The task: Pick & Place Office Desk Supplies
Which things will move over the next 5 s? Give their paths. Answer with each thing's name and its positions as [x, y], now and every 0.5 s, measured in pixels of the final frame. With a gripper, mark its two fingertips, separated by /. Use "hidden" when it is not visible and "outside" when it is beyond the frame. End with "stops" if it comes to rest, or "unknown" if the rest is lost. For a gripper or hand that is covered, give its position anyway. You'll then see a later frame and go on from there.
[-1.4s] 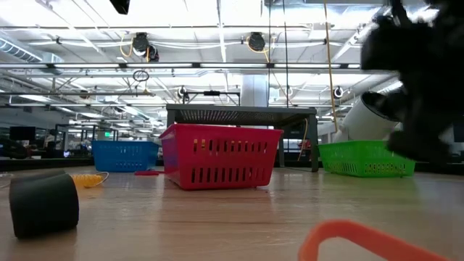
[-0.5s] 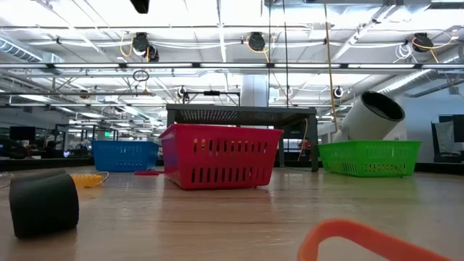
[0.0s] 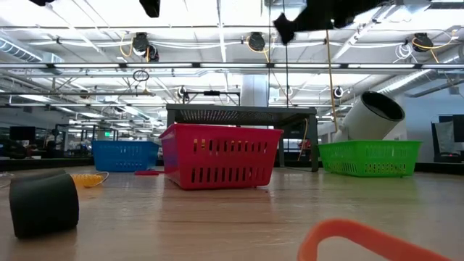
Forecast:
robot's left gripper: outside outside outside outside outside outside outside [161, 1]/outside [167, 37]/[149, 13] [173, 40]/[158, 16] [173, 41]/[158, 18]
robot's right gripper: [286, 29]/[286, 29] [320, 40]/[320, 40] [342, 63]/[342, 63] [343, 85]/[343, 85] [342, 106]/[344, 108] [332, 81]/[331, 91] [340, 39]/[324, 51] [338, 33]/[308, 51] [384, 68]/[335, 86] [367, 129]/[315, 134] [443, 163]/[348, 169]

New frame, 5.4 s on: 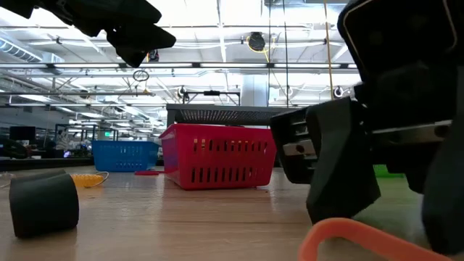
orange rubber wristband: [384, 252] [383, 250] [381, 248] [379, 247] [374, 247] [370, 248] [362, 250] [350, 254] [365, 252] [364, 242] [367, 241]
robot's right gripper: [410, 208]/[325, 203] [417, 229]/[329, 217] [436, 246]/[337, 236] outside/[378, 235] outside/[381, 248] outside/[370, 258] outside outside outside outside [275, 107]/[275, 107]

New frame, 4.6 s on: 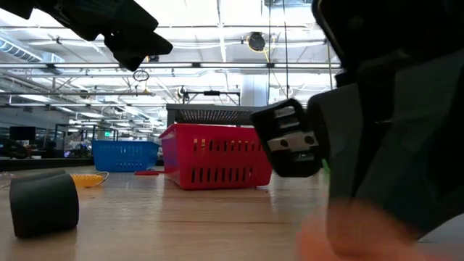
orange rubber wristband: [362, 239] [369, 242] [375, 245] [381, 247] [382, 249] [384, 229] [381, 233] [375, 245] [334, 229] [297, 75] [309, 38]
robot's left gripper: [169, 48]/[155, 26] [170, 47]/[156, 23] [170, 48]/[157, 24] [173, 51]/[161, 28] [172, 53]/[161, 29] [172, 53]/[161, 29] [171, 56]/[159, 33] [170, 57]/[158, 34] [170, 57]/[159, 34] [175, 53]/[166, 30] [200, 2]/outside
robot's right gripper: [355, 244]/[355, 244] [271, 79]/[271, 79] [391, 14]/[354, 45] [409, 118]/[302, 161] [365, 203]/[284, 199] [356, 211]/[282, 199] outside/[279, 257] outside outside [277, 65]/[277, 65] [309, 14]/[309, 14]

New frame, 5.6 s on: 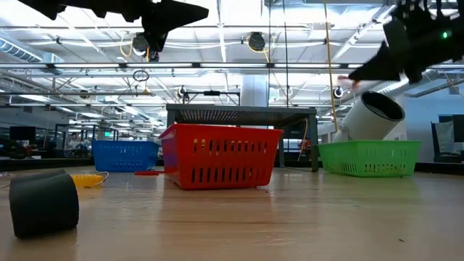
orange rubber wristband: [348, 86] [358, 135] [378, 168] stops
black rolled band: [44, 204] [44, 204] [44, 204] [44, 204] [44, 204] [42, 204] [43, 204] [47, 195] [40, 181] [217, 70] [295, 15]
robot's left gripper: [207, 11]/outside [209, 14]/outside [211, 18]/outside outside [135, 71]/[113, 55] [95, 146]/[30, 142] [71, 176]/outside [88, 177]/[13, 181] [61, 185]/[57, 185] [227, 86]/[227, 86] [300, 17]/[300, 17]
robot's right gripper: [349, 73]/[349, 73] [353, 114]/[355, 115] [347, 109]/[353, 115] outside/[370, 22] [347, 36]/[324, 51] [338, 38]/[318, 54] [333, 57]/[317, 69] [332, 57]/[317, 70] [332, 57]/[317, 70] [329, 34]/[314, 48] outside

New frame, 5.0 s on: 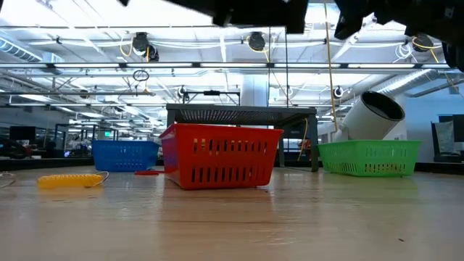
black rolled band: [295, 15] [297, 12] [300, 10] [299, 9] [296, 12] [296, 20] [299, 31] [310, 41] [348, 74] [361, 115] [361, 155]
robot's left gripper: [300, 17]/[300, 17] [308, 3]/[308, 3] [306, 13]/[306, 13] [305, 17]/[306, 16] [304, 22]/[304, 21] [301, 29]/[302, 28] [290, 46]/[295, 40] [224, 40]/[227, 31] [216, 52]/[219, 42] [221, 46]/[224, 36] [221, 46]/[225, 36]
robot's right gripper: outside outside/[304, 0] [311, 9]/[301, 20] outside/[297, 0] outside/[285, 1] [288, 8]/[288, 9] [289, 11]/[289, 11] [288, 36]/[288, 36] [341, 67]/[341, 67] [351, 107]/[353, 108] [353, 131]/[362, 136]

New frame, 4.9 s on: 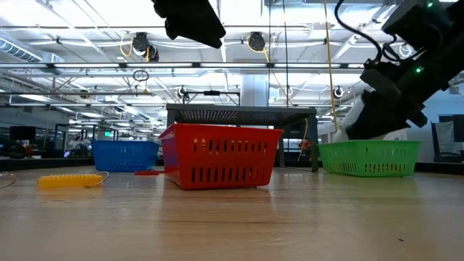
yellow coil keychain: [72, 181] [72, 181] [72, 181] [72, 181] [72, 181] [66, 181] [66, 180] [123, 124] [201, 50] [241, 32] [257, 39]
robot's left gripper: [221, 46]/[225, 36] [221, 46]/[225, 36] [216, 45]/[215, 31] [114, 98]/[100, 95] [95, 132]/[82, 123] [58, 190]/[42, 187] [61, 190]/[60, 189] [104, 141]/[104, 140] [205, 20]/[205, 19] [233, 27]/[233, 26] [249, 32]/[249, 32]
robot's right gripper: [351, 128]/[360, 132] [353, 132]/[360, 137] [324, 3]/[313, 20] [347, 6]/[326, 27] [347, 12]/[325, 30] [347, 14]/[325, 32] [347, 14]/[325, 32] [337, 19]/[319, 35] outside/[311, 17] outside [340, 17]/[342, 24]

